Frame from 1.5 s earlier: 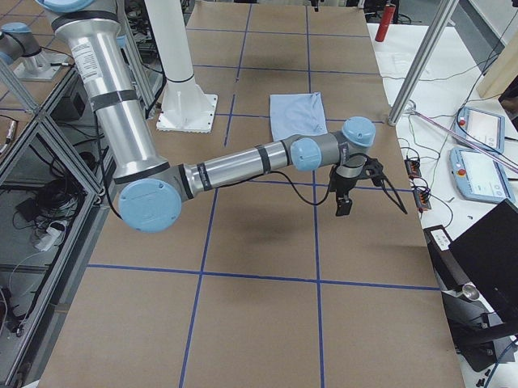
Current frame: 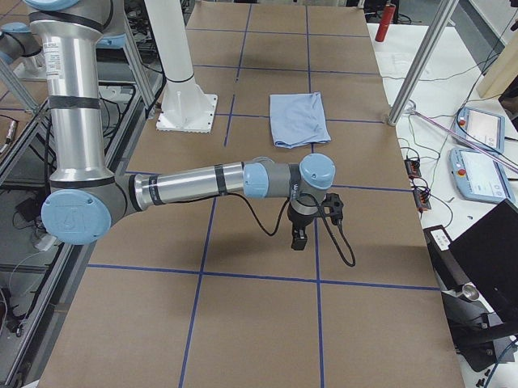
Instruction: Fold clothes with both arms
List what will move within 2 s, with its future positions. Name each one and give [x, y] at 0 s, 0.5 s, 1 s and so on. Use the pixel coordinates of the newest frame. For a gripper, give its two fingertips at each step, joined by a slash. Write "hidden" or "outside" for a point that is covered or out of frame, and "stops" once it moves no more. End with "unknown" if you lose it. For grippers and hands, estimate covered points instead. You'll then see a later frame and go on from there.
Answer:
robot's right gripper: [292, 221]/[294, 246] [286, 228]/[287, 254] [284, 236]/[284, 263] [285, 240]/[286, 267] [288, 239]/[288, 266]

